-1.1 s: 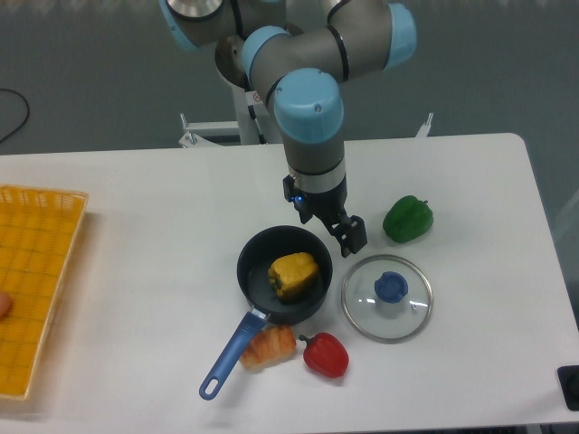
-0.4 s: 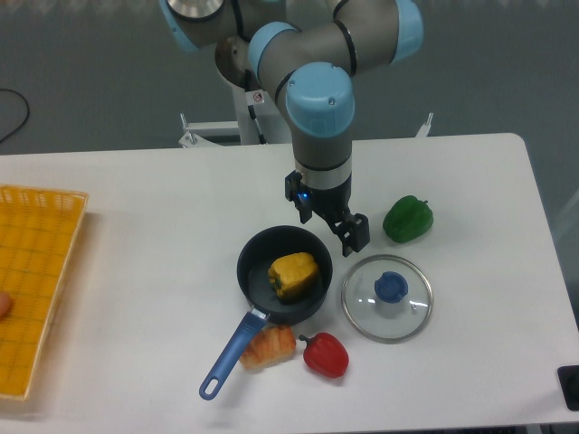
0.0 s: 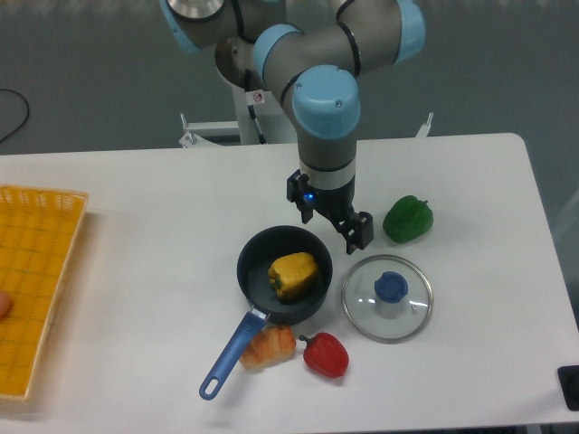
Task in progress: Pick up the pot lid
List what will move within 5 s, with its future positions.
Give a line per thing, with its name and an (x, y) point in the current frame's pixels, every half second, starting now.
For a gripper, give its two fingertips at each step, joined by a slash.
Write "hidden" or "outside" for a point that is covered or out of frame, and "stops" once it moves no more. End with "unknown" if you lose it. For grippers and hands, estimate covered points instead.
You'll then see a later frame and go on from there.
gripper: (350, 251)/(308, 223) (370, 252)/(323, 231) (381, 272)/(334, 251) (416, 284)/(371, 258) (418, 292)/(377, 263) (416, 296)/(377, 267) (415, 299)/(376, 271) (415, 301)/(374, 275) (413, 302)/(373, 276) (406, 300)/(378, 282) (402, 298)/(382, 285)

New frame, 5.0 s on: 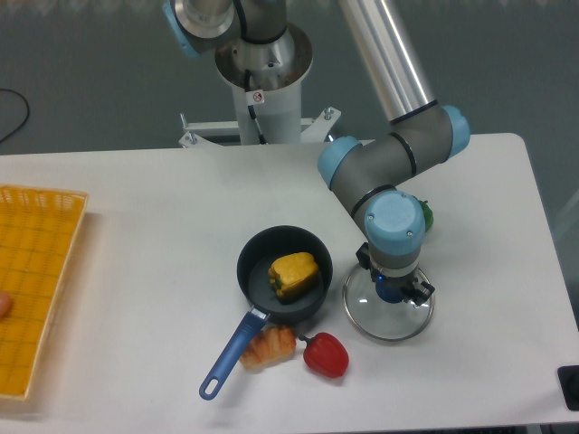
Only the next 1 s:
glass pot lid with blue knob: (388, 299) (378, 286) (356, 265)
gripper: (402, 298)/(382, 285) (400, 286)/(379, 272) (374, 261)/(352, 246)

